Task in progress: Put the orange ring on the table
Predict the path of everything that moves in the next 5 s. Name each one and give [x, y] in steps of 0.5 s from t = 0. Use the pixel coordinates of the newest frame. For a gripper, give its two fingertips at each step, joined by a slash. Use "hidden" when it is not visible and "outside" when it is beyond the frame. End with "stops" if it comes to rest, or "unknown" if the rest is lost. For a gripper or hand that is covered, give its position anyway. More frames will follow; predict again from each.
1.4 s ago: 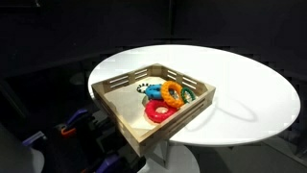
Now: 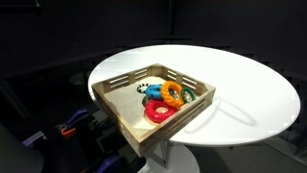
orange ring: [173, 94] [173, 94] [173, 94] [173, 94] [173, 94] [173, 94] [173, 94] [173, 94] [172, 93] [167, 82] [162, 71]
black robot gripper: outside outside [143, 37]/[165, 42] [153, 43]/[173, 50] [158, 57]/[177, 68] [160, 72]/[178, 84] [160, 79]/[178, 94] [161, 80]/[178, 93] [163, 80]/[175, 91] [160, 71]/[168, 79] [157, 62]/[161, 67]

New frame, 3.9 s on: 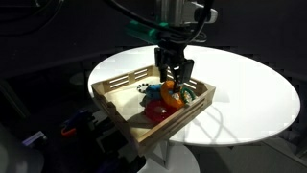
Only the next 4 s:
orange ring: [173, 94] [168, 84] [163, 73] [157, 63] [148, 55] [138, 65] [135, 72] stops
black robot gripper: [164, 81]/[176, 92] [160, 72]/[169, 80] [157, 63]/[162, 69] [153, 55]/[155, 58] [144, 49]/[146, 51] [135, 49]/[144, 53] [133, 48]/[148, 54] [135, 43]/[153, 49] [139, 37]/[159, 42]

